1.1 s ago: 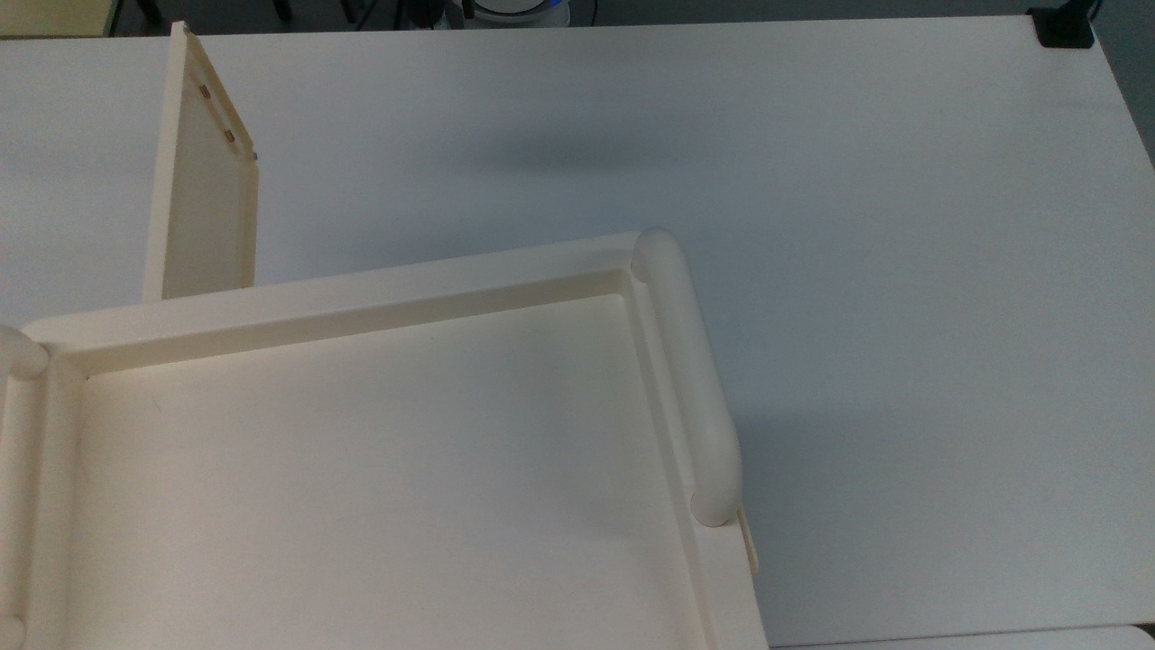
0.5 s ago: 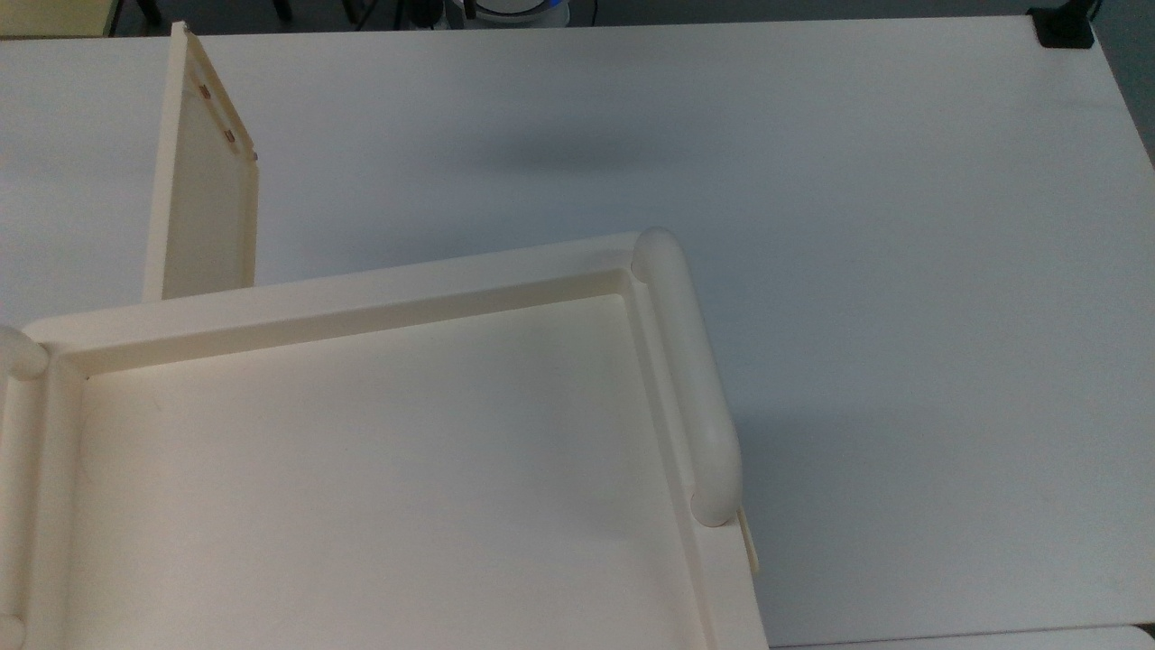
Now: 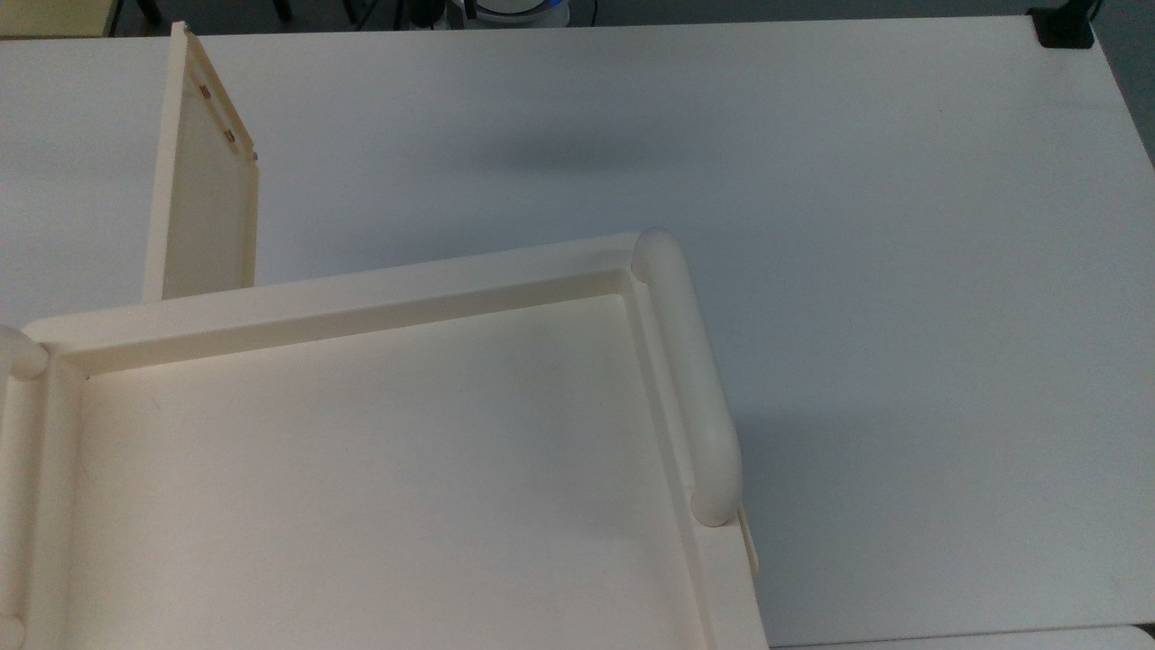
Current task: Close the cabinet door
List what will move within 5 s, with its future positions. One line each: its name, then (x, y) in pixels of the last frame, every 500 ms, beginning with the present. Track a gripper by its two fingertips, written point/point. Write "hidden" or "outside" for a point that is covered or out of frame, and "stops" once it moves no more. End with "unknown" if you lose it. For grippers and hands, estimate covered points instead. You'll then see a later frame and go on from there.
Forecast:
cream cabinet door: (204, 206) (204, 206) (204, 206) (204, 206) (204, 206) (210, 205) (227, 204) (296, 221) (368, 259) hidden hidden
gripper: (362, 22)/(468, 17) (357, 18)/(464, 13) (281, 4)/outside outside/(218, 5) (92, 28)/(93, 28) (123, 116)/(124, 116) (172, 183)/(173, 183) (283, 237)/(283, 237) (352, 292)/(353, 292) (337, 346)/(338, 347) (338, 367)/(339, 367)

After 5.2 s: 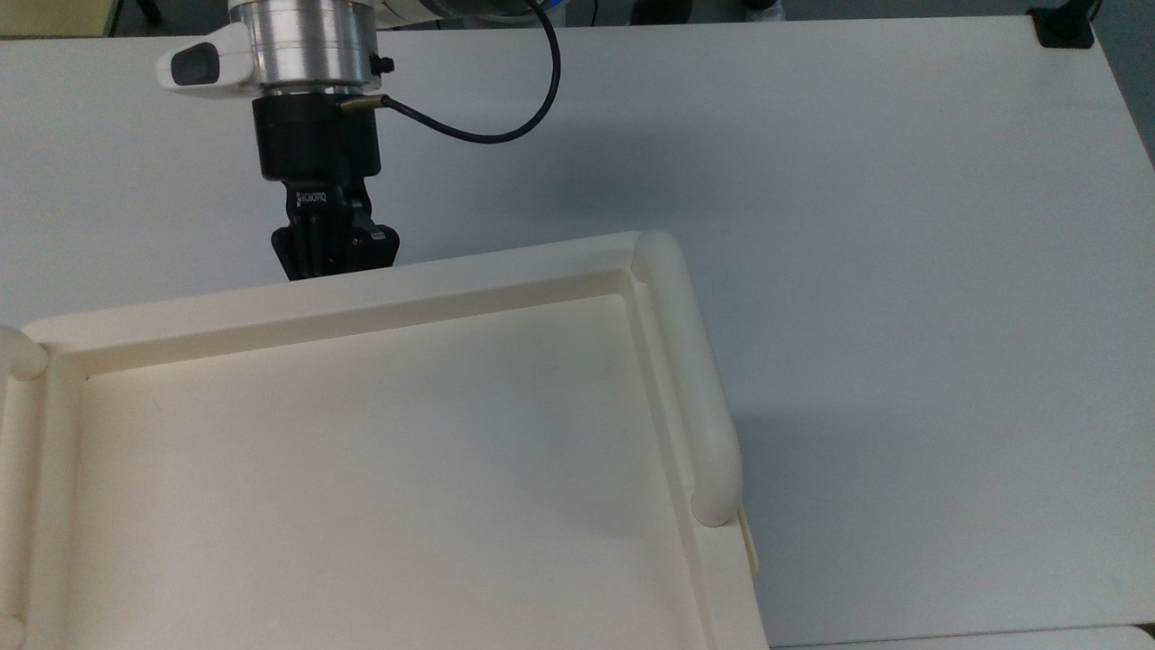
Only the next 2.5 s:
gripper: (344, 367)/(345, 367) (376, 333)/(377, 333) (334, 158)/(337, 158) (337, 34)/(361, 36) (390, 12)/(491, 16) (350, 30)/(453, 34)

